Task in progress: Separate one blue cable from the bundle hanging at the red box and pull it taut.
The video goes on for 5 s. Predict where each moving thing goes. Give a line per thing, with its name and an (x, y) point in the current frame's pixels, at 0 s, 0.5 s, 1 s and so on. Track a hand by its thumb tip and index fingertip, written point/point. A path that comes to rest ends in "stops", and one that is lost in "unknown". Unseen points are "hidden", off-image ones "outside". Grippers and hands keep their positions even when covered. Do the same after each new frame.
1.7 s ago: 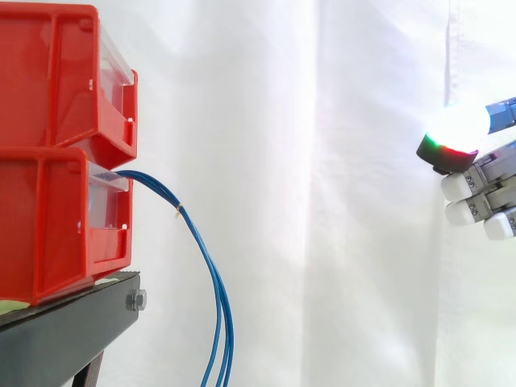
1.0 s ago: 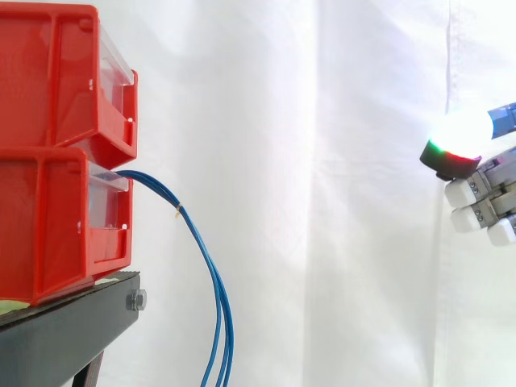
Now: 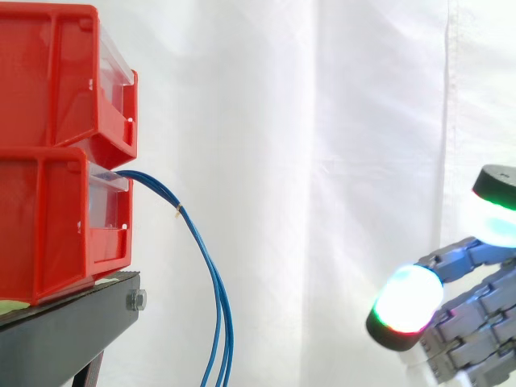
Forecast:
blue cable: (210, 258) (210, 258) (210, 258) (210, 258) (210, 258) (210, 258) (210, 258) (213, 251) (219, 239) (242, 228) (260, 221)
blue cable: (207, 256) (207, 256) (207, 256) (207, 256) (207, 256) (207, 256) (207, 256) (206, 251) (204, 241) (230, 226) (252, 216)
blue cable: (211, 260) (211, 260) (211, 260) (211, 260) (211, 260) (211, 260) (211, 260) (215, 252) (220, 240) (242, 227) (260, 218)
five-fingered robot hand: (474, 218)/(385, 300) (418, 240)/(336, 318) (361, 262)/(286, 335) (314, 264)/(239, 331) (291, 245)/(209, 311) (263, 233)/(178, 302) (244, 211)/(158, 283) (235, 178)/(148, 253) (228, 148)/(140, 227) (227, 159)/(176, 216) (228, 172)/(207, 211)

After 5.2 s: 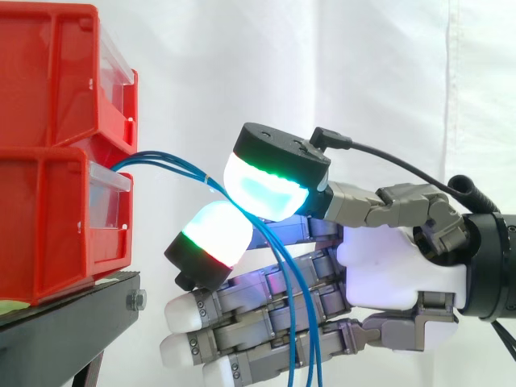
blue cable: (262, 224) (282, 206) (289, 196) (292, 194) (290, 193) (286, 195) (283, 198) (282, 200) (285, 201) (282, 204) (279, 203)
blue cable: (254, 221) (270, 200) (277, 189) (278, 187) (276, 189) (248, 204) (205, 226) (169, 245) (166, 246) stops
blue cable: (261, 222) (280, 203) (286, 192) (287, 189) (287, 193) (284, 196) (281, 197) stops
five-fingered robot hand: (232, 181)/(213, 216) (258, 169)/(238, 200) (267, 141)/(247, 192) (257, 144)/(247, 188) (253, 156)/(248, 190) (261, 160)/(249, 193) (272, 166)/(250, 196) (277, 170)/(253, 199) (265, 169)/(260, 201) (269, 172)/(262, 204) (274, 181)/(264, 205)

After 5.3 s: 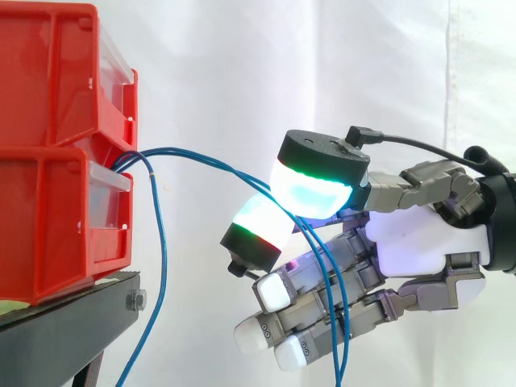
blue cable: (277, 202) (276, 202) (280, 204) (290, 209) (295, 217) (292, 217) (294, 203) (302, 192) (311, 180) stops
blue cable: (164, 246) (162, 246) (162, 246) (165, 247) (167, 248) (166, 249) (166, 251) (174, 250) (181, 249) stops
blue cable: (279, 195) (278, 195) (282, 196) (286, 198) (288, 200) (288, 201) (275, 206) (247, 225) (218, 243) (211, 248) (212, 248)
five-fingered robot hand: (277, 187)/(265, 206) (276, 188)/(265, 206) (274, 184)/(266, 206) (275, 183)/(268, 207) (281, 191)/(272, 210) (288, 169)/(275, 212) (288, 125)/(277, 205) (287, 139)/(284, 194) (287, 153)/(290, 182) (289, 141)/(294, 185) (296, 156)/(296, 188)

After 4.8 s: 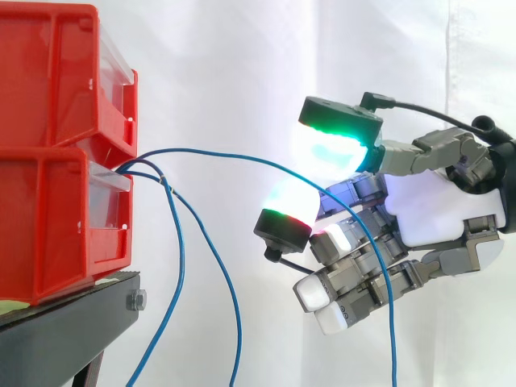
blue cable: (308, 181) (313, 186) (318, 192) (322, 198) (318, 189) (343, 200) (349, 203) (349, 203) (352, 200) (350, 192) (349, 195)
five-fingered robot hand: (297, 151)/(294, 187) (296, 164)/(298, 189) (298, 171)/(303, 195) (300, 173)/(310, 203) (298, 163)/(315, 202) (299, 173)/(318, 203) (300, 176)/(319, 207) (302, 177)/(320, 208) (297, 173)/(322, 207) (297, 161)/(322, 209) (299, 164)/(320, 211)

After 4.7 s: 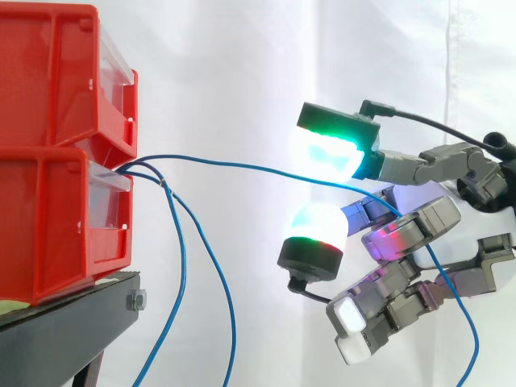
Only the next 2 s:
blue cable: (348, 187) (350, 200) (350, 207) (348, 207) (345, 207)
five-fingered robot hand: (299, 155)/(321, 211) (299, 169)/(319, 211) (298, 178)/(318, 210) stops

